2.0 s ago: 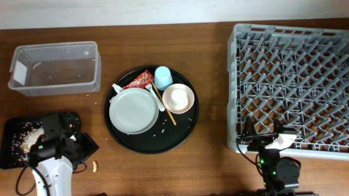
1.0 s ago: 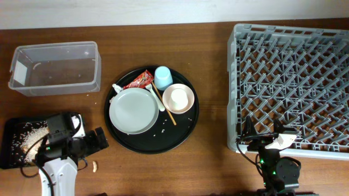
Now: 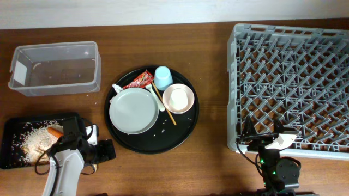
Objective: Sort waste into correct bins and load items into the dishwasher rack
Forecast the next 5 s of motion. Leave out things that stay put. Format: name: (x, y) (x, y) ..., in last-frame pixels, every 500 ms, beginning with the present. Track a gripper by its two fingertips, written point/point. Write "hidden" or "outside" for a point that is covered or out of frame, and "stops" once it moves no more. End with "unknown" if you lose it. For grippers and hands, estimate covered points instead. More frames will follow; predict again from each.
robot's left gripper: (90, 160)/(113, 152) (91, 161)/(112, 154) (90, 141)/(115, 134) (110, 121)/(128, 114) (56, 120)/(82, 103) (49, 137)/(69, 113) (59, 125)/(78, 104) (65, 122)/(83, 102) stops
robot's right gripper: (249, 117)/(274, 119) (249, 117)/(274, 119) (249, 117)/(274, 119) (249, 117)/(274, 119) (249, 117)/(274, 119) (234, 122)/(253, 120) (226, 132)/(236, 122) (210, 95)/(234, 89) (169, 95)/(193, 86) (165, 100)/(188, 91) (166, 104)/(189, 94)

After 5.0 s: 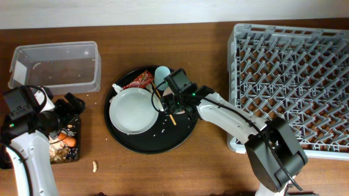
robot's right gripper: (166, 104)/(189, 94) (169, 101)/(185, 95) (175, 94)/(191, 88) (274, 61)/(295, 66) (328, 77)/(345, 91) (307, 58)/(326, 74) (178, 87)/(200, 81) (152, 83)/(176, 74) (154, 78)/(175, 68) (154, 78)/(172, 69) (156, 75)/(169, 69)

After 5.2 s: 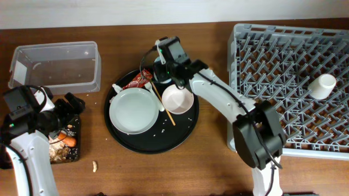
light blue cup: (162, 71) (254, 42) (301, 66) (297, 78) (293, 83) stops
pink bowl: (178, 99) (178, 99) (178, 99) (178, 99) (178, 99) (178, 99) (178, 99) (178, 99) (179, 99) (181, 95) (216, 62)
robot's right gripper: (156, 67)/(169, 61) (256, 30)/(273, 31) (318, 52)/(335, 60) (293, 65)/(312, 73) (290, 64)/(312, 73) (197, 72)/(216, 69) (156, 103)/(173, 97) (161, 101)/(170, 97) (164, 101)/(168, 99) (169, 99)/(169, 99) (207, 57)/(207, 57)

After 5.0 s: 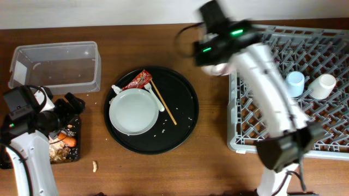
pink bowl: (216, 62) (276, 81) (288, 94) (296, 97) (295, 101) (294, 103) (299, 108) (303, 116) (304, 124) (304, 128) (304, 128)
robot's right gripper: (207, 57)/(207, 57) (267, 74)/(267, 74) (290, 101)/(290, 101) (297, 89)/(297, 89) (295, 94)/(295, 94) (293, 96)/(293, 96) (301, 101)/(303, 106) (307, 100)/(315, 117) (294, 85)/(313, 101) (196, 89)/(217, 82) (151, 94)/(165, 89)

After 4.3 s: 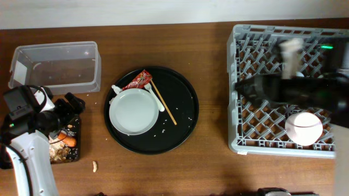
grey plate: (134, 112) (134, 112) (134, 112) (133, 112) (132, 113) (153, 87) (197, 48) (274, 30) (263, 44) hidden hidden
robot's right gripper: (231, 87)/(249, 83) (160, 90)/(179, 83) (144, 95)/(154, 90) (147, 101)/(154, 97) (151, 102)/(151, 102) (163, 91)/(163, 91) (242, 41)/(242, 41) (311, 34)/(311, 34) (292, 39)/(292, 39) (291, 37)/(292, 37) (271, 40)/(278, 39)

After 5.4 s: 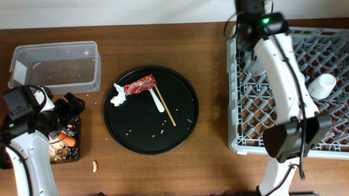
white plastic fork: (155, 99) (155, 99) (155, 99) (155, 99) (155, 99) (154, 101) (158, 105) (194, 90) (248, 62) (239, 75) (240, 79)
red wrapper: (140, 85) (140, 85) (140, 85) (140, 85) (140, 85) (139, 88) (139, 93) (141, 98) (145, 102) stops
robot's right gripper: (251, 37)/(281, 35) (168, 64)/(190, 59) (148, 99)/(160, 92) (145, 97)/(156, 91) (146, 99)/(156, 93) (150, 100)/(155, 96) (157, 105)/(158, 105) (177, 92)/(177, 92) (248, 53)/(248, 53) (236, 57)/(254, 58) (216, 56)/(242, 56)

